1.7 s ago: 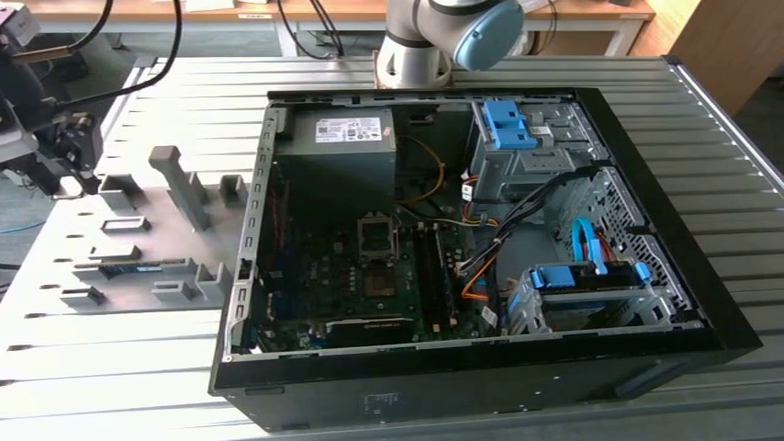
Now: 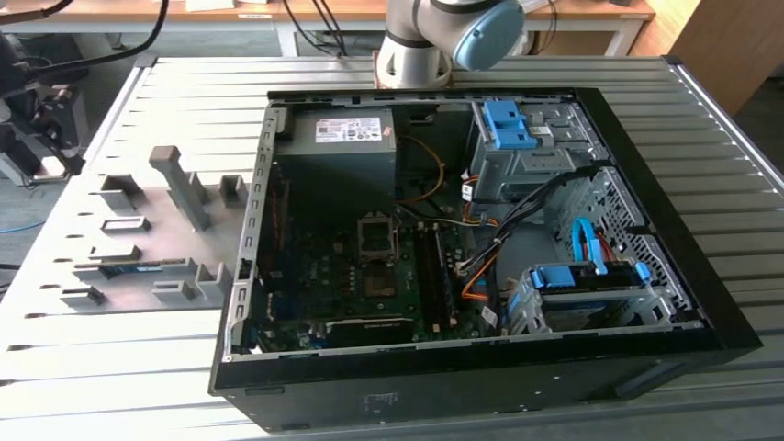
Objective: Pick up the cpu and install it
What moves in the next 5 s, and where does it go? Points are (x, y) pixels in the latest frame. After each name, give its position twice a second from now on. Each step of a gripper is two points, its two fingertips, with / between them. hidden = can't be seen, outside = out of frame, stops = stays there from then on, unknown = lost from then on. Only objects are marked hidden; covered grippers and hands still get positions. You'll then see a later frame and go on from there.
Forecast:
square silver CPU chip: (51, 169) (47, 163) (42, 157) (37, 151) (33, 146) (29, 141) (24, 136) (21, 133) (16, 128) (11, 123) (7, 117)
gripper: (76, 170)/(40, 171) (72, 165)/(35, 166) (67, 159)/(30, 161) (63, 155)/(25, 156) (59, 150)/(21, 151) (55, 145)/(16, 146) (51, 141)/(12, 142) (48, 137)/(9, 138) (44, 132)/(4, 133) (40, 127)/outside (35, 122)/outside

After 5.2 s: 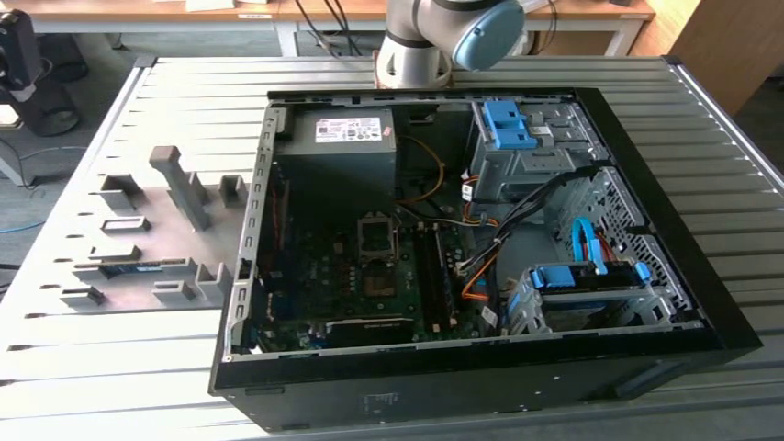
square silver CPU chip: (6, 116) (3, 109) (2, 106) (1, 104) (13, 103) (25, 102) (38, 102) (56, 101) (73, 100) (89, 100) (108, 100)
gripper: (33, 120)/outside (28, 114)/outside (24, 108)/outside (23, 108)/outside (32, 108)/outside (50, 107)/(8, 108) (69, 107)/(26, 107) (87, 106)/(44, 107) (102, 106)/(60, 106) (118, 106)/(76, 106) (135, 105)/(93, 105)

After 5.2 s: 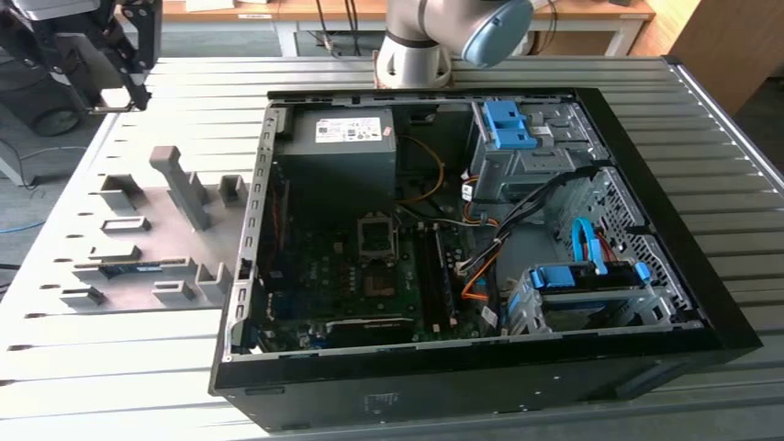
square silver CPU chip: (115, 99) (128, 98) (142, 98) (155, 98) (168, 98) (181, 98) (194, 98) (205, 98) (217, 98) (229, 97) (240, 97)
gripper: (142, 105)/(100, 105) (156, 105)/(114, 105) (168, 104)/(127, 104) (181, 104)/(139, 104) (193, 104)/(152, 103) (207, 103)/(166, 103) (219, 103)/(178, 103) (229, 103)/(189, 102) (241, 103)/(201, 102) (253, 102)/(213, 102) (263, 102)/(223, 101)

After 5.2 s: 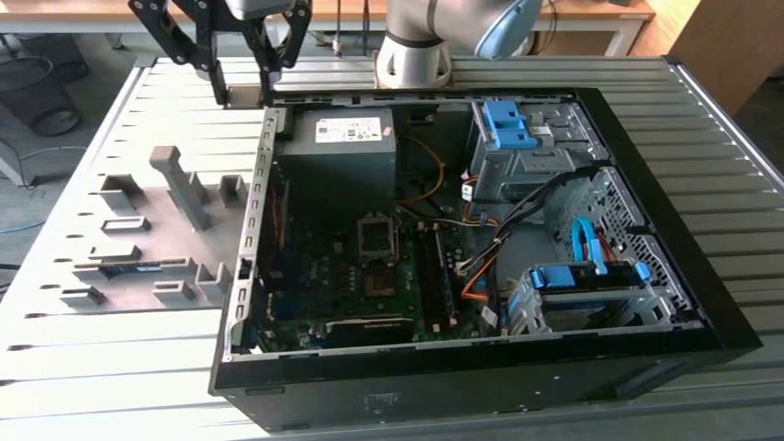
square silver CPU chip: (245, 97) (256, 96) (268, 96) (280, 96) (292, 96) (304, 96) (315, 96) (326, 96) (339, 96) (352, 95) (364, 94)
gripper: (267, 102)/(228, 101) (279, 102)/(240, 101) (290, 101)/(251, 101) (301, 101)/(262, 100) (313, 101)/(274, 100) (325, 101)/(287, 99) (336, 100)/(297, 99) (346, 100)/(308, 99) (359, 100)/(321, 98) (372, 99)/(335, 98) (384, 99)/(347, 98)

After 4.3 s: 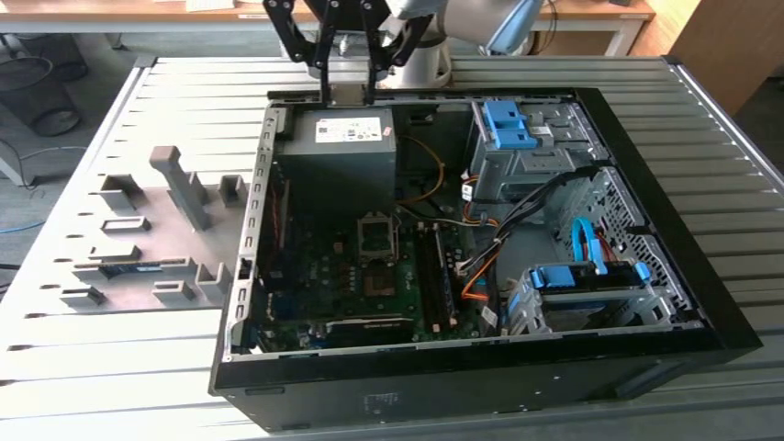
square silver CPU chip: (348, 96) (359, 95) (369, 92) (372, 90) (373, 88) (378, 89) (381, 90) (383, 91) (385, 98) (385, 111) (385, 120)
gripper: (367, 100)/(329, 98) (379, 99)/(342, 98) (388, 98)/(351, 96) (390, 92)/(353, 91) (390, 92)/(354, 91) (393, 93)/(357, 92) (402, 92)/(365, 93) (402, 93)/(365, 94) (402, 102)/(366, 103) (403, 117)/(366, 118) (403, 124)/(367, 125)

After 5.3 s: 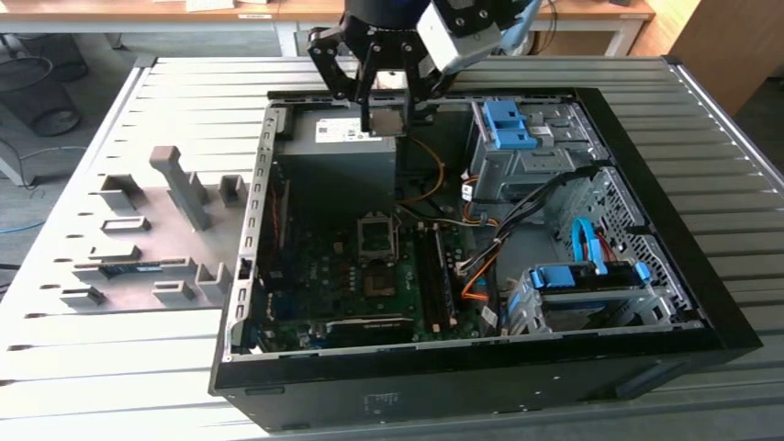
square silver CPU chip: (386, 123) (388, 126) (389, 129) (390, 131) (390, 132) (391, 134) (391, 136) stops
gripper: (404, 127)/(368, 128) (406, 130)/(370, 131) (407, 132)/(371, 133) (407, 134)/(372, 135) (407, 135)/(372, 136) (407, 137)/(372, 138) (407, 138)/(372, 139) stops

